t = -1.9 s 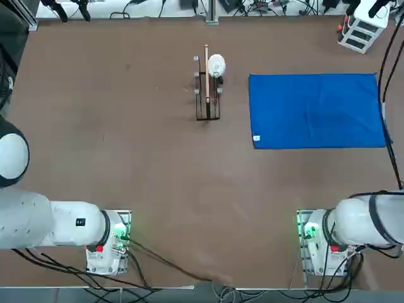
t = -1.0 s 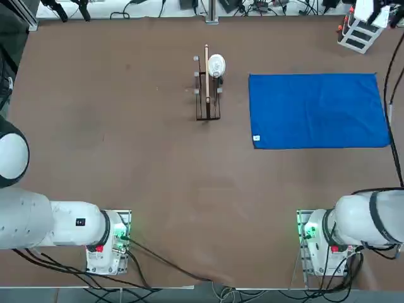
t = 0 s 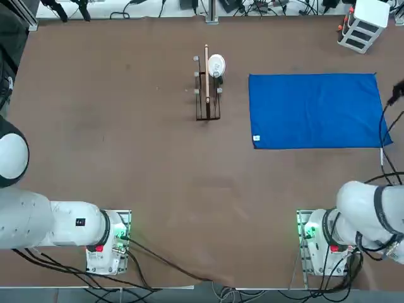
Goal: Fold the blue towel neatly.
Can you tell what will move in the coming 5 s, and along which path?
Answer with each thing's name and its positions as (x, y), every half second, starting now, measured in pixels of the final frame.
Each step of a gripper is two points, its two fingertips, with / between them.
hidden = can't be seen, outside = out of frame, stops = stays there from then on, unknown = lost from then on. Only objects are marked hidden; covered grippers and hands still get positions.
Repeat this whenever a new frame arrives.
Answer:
blue towel: (317, 112) (317, 112) (317, 112) (317, 112) (317, 112) (316, 112) (313, 111) (304, 111) (297, 111) (290, 112) (287, 112)
right gripper: (389, 105)/(403, 116) (387, 118)/(401, 129) (385, 131)/(399, 142) (385, 138)/(395, 148) (386, 140)/(389, 143) (387, 138)/(389, 140) (377, 120)/(379, 122) (353, 106)/(356, 108) (321, 105)/(323, 107) (288, 112)/(291, 114) (273, 120)/(275, 121)

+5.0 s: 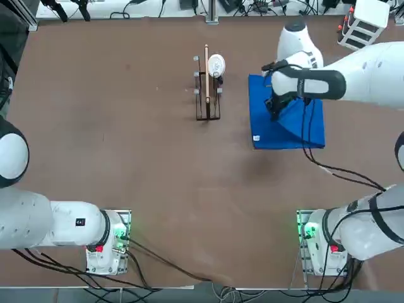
right gripper: (273, 120)/(275, 121) (263, 125)/(266, 127) (254, 131)/(256, 132) (250, 136)/(253, 137) (249, 140)/(251, 141) (249, 142)/(251, 143) (248, 144)/(251, 145) (246, 147)/(255, 146) (244, 139)/(257, 137) (242, 120)/(258, 119) (251, 98)/(265, 101)

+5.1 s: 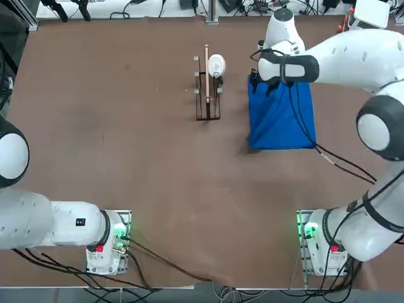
right gripper: (254, 93)/(268, 96) (259, 88)/(271, 93) (260, 83)/(273, 90) (261, 84)/(272, 92) (262, 85)/(273, 93) (266, 86)/(279, 93) (267, 83)/(279, 91) (266, 80)/(277, 88) (265, 78)/(276, 87) (264, 83)/(275, 92) (265, 85)/(276, 93)

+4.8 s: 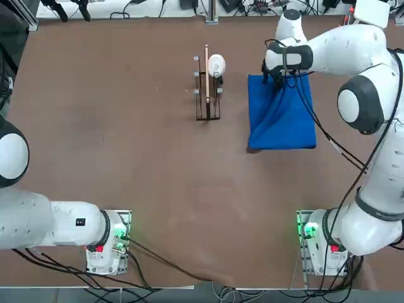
right gripper: (264, 85)/(275, 92) (266, 86)/(276, 93) (268, 88)/(275, 93) (269, 90)/(274, 93) (271, 90)/(273, 92) (270, 88)/(273, 89) (265, 83)/(268, 85) (256, 77)/(258, 79) (249, 73)/(251, 74) (246, 73)/(248, 74) (244, 73)/(247, 74)

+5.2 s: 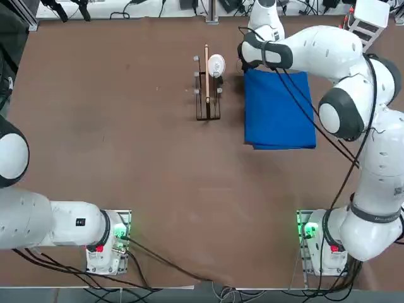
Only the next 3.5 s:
right gripper: (244, 72)/(246, 73) (242, 71)/(246, 73) (245, 62)/(256, 69) (272, 46)/(286, 50) (299, 30)/(316, 32) (327, 16)/(348, 16) (354, 10)/(377, 11) (355, 12)/(377, 15)

